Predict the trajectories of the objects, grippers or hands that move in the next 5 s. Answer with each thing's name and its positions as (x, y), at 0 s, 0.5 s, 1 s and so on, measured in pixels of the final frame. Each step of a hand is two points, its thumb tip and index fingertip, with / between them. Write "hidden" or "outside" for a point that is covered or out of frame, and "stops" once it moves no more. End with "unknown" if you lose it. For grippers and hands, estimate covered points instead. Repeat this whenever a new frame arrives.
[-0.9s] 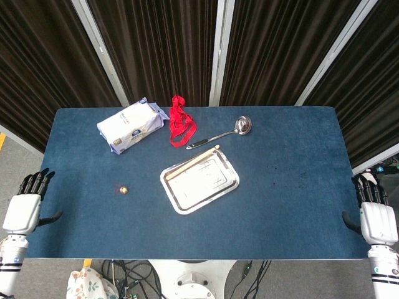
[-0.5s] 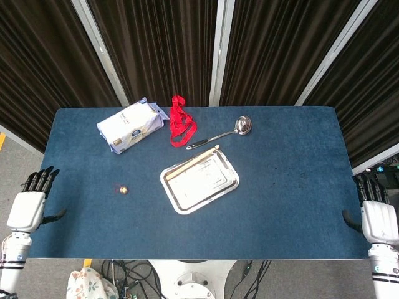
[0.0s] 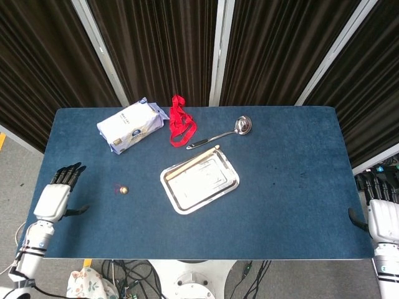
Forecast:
small gold bell with red string: (123, 190) (123, 190) (123, 190) (123, 190) (123, 190) (123, 190) (124, 190) (124, 189) (121, 181) (121, 179) (120, 184)
left robot hand: (89, 206)/(85, 166) (114, 200)/(117, 169) (121, 196)/(123, 179) (123, 193)/(125, 183) (123, 193)/(125, 184) (123, 191)/(124, 186) (123, 190)/(123, 187) (123, 189)/(122, 186) (120, 183)/(119, 178) (119, 180)/(118, 176) (118, 185)/(118, 181)

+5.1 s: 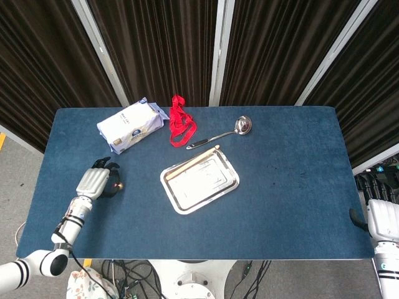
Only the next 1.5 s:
left robot hand: (118, 187)/(118, 183) (118, 190)/(120, 180) (107, 193)/(109, 167) (89, 196)/(86, 159)
right robot hand: (350, 209)/(358, 174) (350, 209)/(358, 174) (347, 212)/(353, 178) (341, 217)/(345, 183)

